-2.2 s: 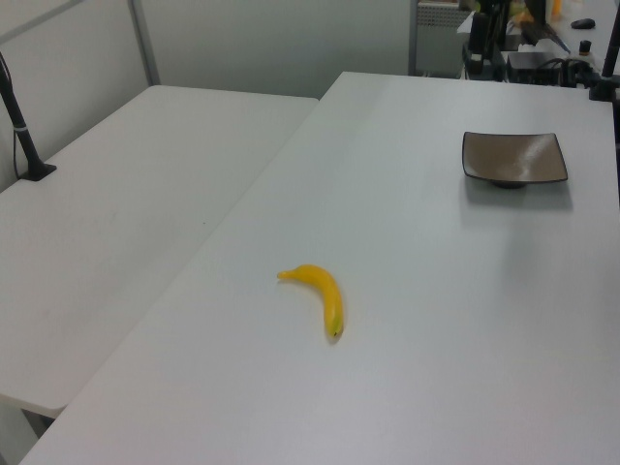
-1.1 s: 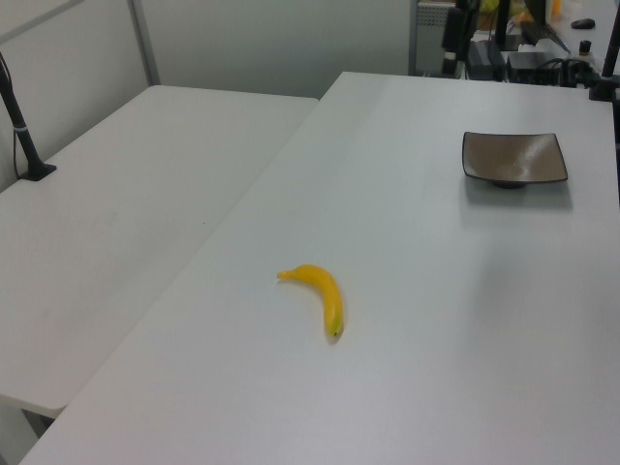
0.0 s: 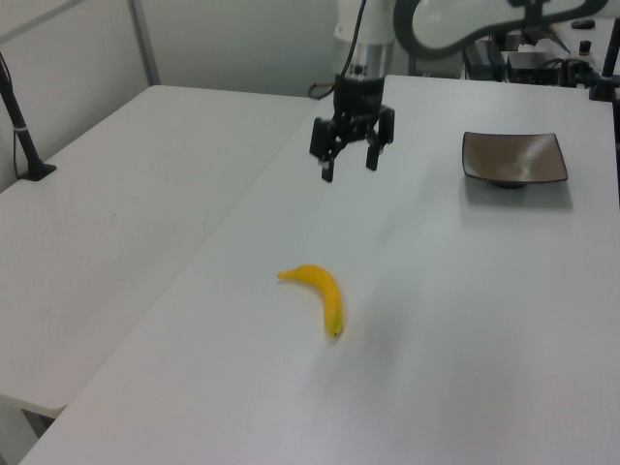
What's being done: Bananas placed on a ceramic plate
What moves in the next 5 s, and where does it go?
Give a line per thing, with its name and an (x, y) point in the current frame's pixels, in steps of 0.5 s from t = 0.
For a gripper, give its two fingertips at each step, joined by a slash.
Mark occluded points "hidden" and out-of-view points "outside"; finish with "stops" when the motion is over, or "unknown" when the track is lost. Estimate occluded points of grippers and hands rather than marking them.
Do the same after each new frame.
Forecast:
yellow banana: (322, 292) (322, 292) (322, 292) (322, 292) (322, 292) (322, 292) (326, 292) (327, 285) (339, 234) (392, 157) (466, 94)
gripper: (370, 170)/(329, 180) (356, 219)/(315, 232) (352, 253)/(313, 269) (350, 268)/(312, 285) (349, 277)/(313, 294) (344, 282)/(316, 295) (336, 287)/(324, 293) (337, 286)/(324, 292) (342, 237)/(329, 242) (395, 154)/(383, 159) (466, 91)/(459, 96)

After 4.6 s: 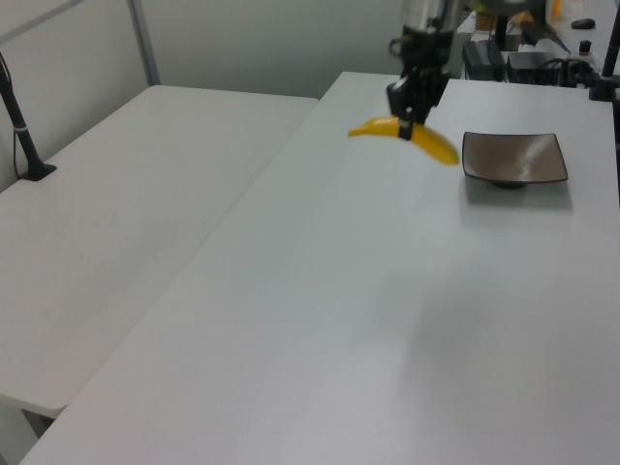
yellow banana: (410, 137) (483, 82) (511, 73) (511, 97) (505, 120) (505, 133) (509, 145) (509, 151) (508, 156) stops
gripper: (413, 135)/(403, 140) (479, 82)/(473, 88) (509, 71)/(505, 75) (513, 96)/(507, 100) (508, 121)/(500, 124) (510, 135)/(501, 136) (517, 147)/(508, 147) (520, 151)/(508, 151) (521, 134)/(495, 134) (511, 73)/(491, 74) (498, 34)/(487, 38)

